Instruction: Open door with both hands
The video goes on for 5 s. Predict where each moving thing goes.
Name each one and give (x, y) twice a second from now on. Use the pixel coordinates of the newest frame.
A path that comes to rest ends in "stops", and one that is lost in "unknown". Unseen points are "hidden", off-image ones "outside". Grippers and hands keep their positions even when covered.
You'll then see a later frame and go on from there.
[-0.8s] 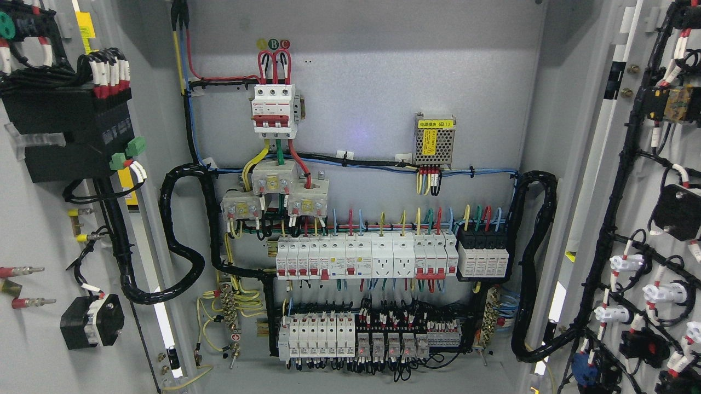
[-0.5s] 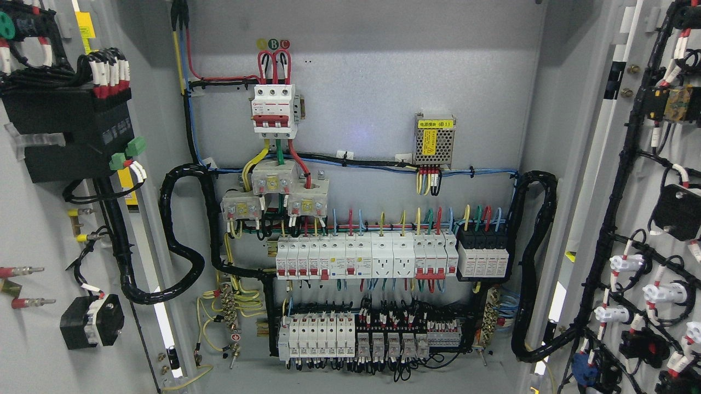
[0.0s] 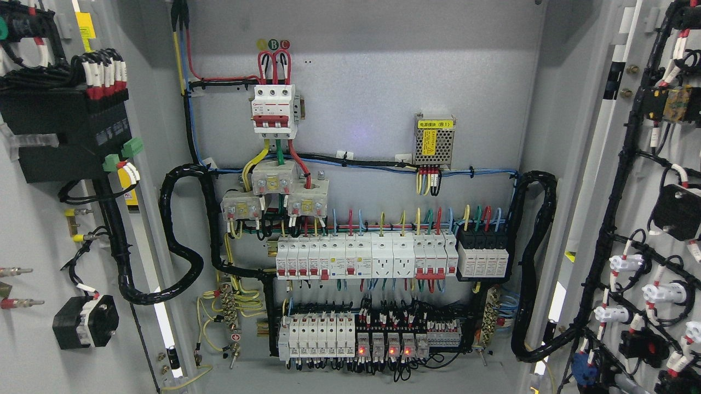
grey cabinet door with black meter: (66, 208) (63, 210) (60, 212) (58, 214) (55, 216) (53, 218) (51, 221) stops

